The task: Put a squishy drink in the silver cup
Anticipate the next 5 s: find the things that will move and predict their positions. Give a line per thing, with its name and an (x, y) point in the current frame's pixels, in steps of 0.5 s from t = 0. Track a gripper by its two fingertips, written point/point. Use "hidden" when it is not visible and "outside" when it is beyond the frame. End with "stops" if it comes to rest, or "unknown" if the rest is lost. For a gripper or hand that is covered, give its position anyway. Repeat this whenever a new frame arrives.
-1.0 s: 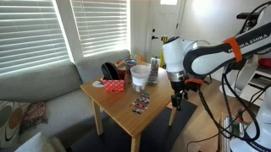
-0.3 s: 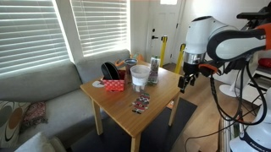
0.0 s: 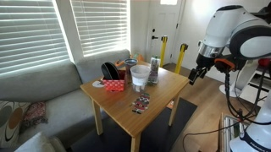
gripper: (200, 77)/(191, 84) (197, 68)/(191, 75) (195, 55)/(193, 61) (194, 55)/(192, 61) (187, 49)/(183, 53) (175, 45)/(172, 49) (172, 45)/(170, 49) (172, 45)/(170, 49) (172, 46)/(169, 50) (169, 53)/(166, 56) (162, 56)/(161, 59)

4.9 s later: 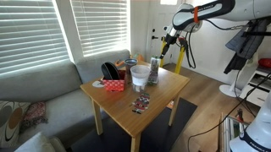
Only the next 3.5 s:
silver drink pouch with green cap: (155, 65) (155, 65) (155, 64) (156, 56) (145, 48) (133, 47) (133, 52) (134, 55)
gripper: (163, 55)/(161, 59) (158, 59)/(157, 60) (156, 59)/(156, 60) (157, 49)/(157, 49) (146, 38)/(146, 39) (135, 40)/(134, 41) (134, 46)/(134, 47) (134, 48)/(134, 49)

